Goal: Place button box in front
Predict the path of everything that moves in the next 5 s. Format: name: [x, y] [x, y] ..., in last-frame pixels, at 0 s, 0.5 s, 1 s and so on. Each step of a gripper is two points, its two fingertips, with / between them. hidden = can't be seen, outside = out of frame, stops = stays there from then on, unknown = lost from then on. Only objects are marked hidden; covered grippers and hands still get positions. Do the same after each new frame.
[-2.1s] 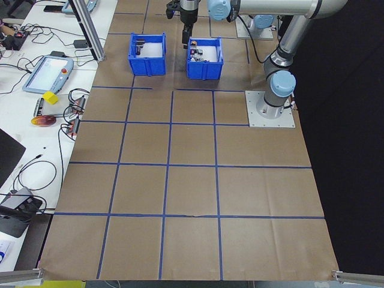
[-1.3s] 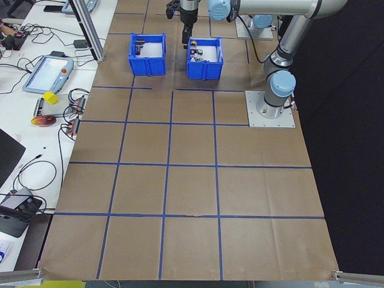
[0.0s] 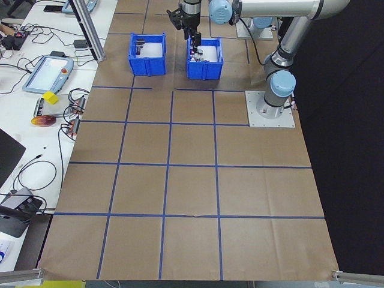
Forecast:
blue bin with dark cylinders: [148, 54] [148, 54] [148, 54] [148, 54] [148, 54] [148, 54] [148, 54] [148, 54] [148, 54] [145, 52] [143, 42]
robot's left gripper: [198, 50]/[188, 41] [216, 50]/[201, 45] [227, 46]/[212, 45] [229, 49]/[214, 49] [229, 51]/[215, 51] [226, 53]/[215, 54] [221, 57]/[221, 57] [218, 56]/[218, 56] [216, 56]/[216, 56] [217, 56]/[217, 56] [218, 58]/[218, 58]
robot's right gripper: outside outside [172, 3]/outside [168, 18]/[154, 15] [165, 36]/[150, 34] [164, 45]/[150, 43] [165, 47]/[151, 45] [167, 49]/[153, 47] [165, 51]/[161, 51] [161, 48]/[161, 48] [154, 34]/[154, 34]

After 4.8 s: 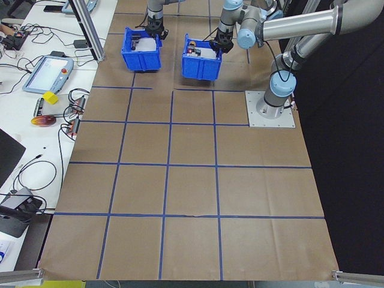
blue bin with push buttons: [202, 59] [192, 62] [183, 65] [173, 65] [163, 60] [153, 55] [147, 53] stops
blue bin with dark cylinders: [142, 50] [145, 33] [148, 16] [154, 6] [163, 4] [172, 2] [180, 2] [186, 6] [190, 18] [194, 31] [197, 41]
robot's left gripper: [218, 57]/[218, 57] [217, 61]/[217, 61] [208, 66]/[208, 66] [185, 62]/[185, 62] [169, 58]/[169, 58] [164, 52]/[162, 52] [170, 52]/[156, 49] [167, 49]/[153, 45] [169, 46]/[156, 39] [181, 43]/[172, 34] [191, 41]/[186, 31]
robot's right gripper: [158, 43]/[157, 43] [152, 21]/[151, 20] outside outside outside outside [189, 3]/[189, 3] [199, 7]/[198, 7] [207, 15]/[206, 15] [210, 24]/[209, 24] [213, 37]/[212, 37]

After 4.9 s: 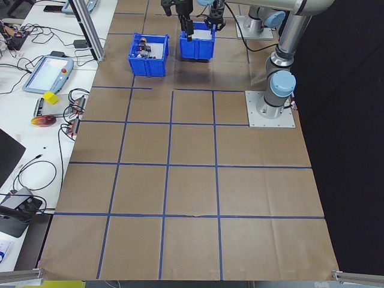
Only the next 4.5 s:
blue bin with dark cylinders: [197, 41] [198, 44] [198, 47] [198, 50] stops
robot's left gripper: [189, 41]/[184, 32] [194, 42]/[194, 32] [192, 43]/[194, 33] [193, 43]/[197, 33] [194, 43]/[197, 33] stops
robot's right gripper: [212, 35]/[211, 35] [213, 43]/[210, 42] [218, 44]/[205, 41] [212, 35]/[199, 30] [202, 15]/[189, 8] [192, 0]/outside outside outside outside outside

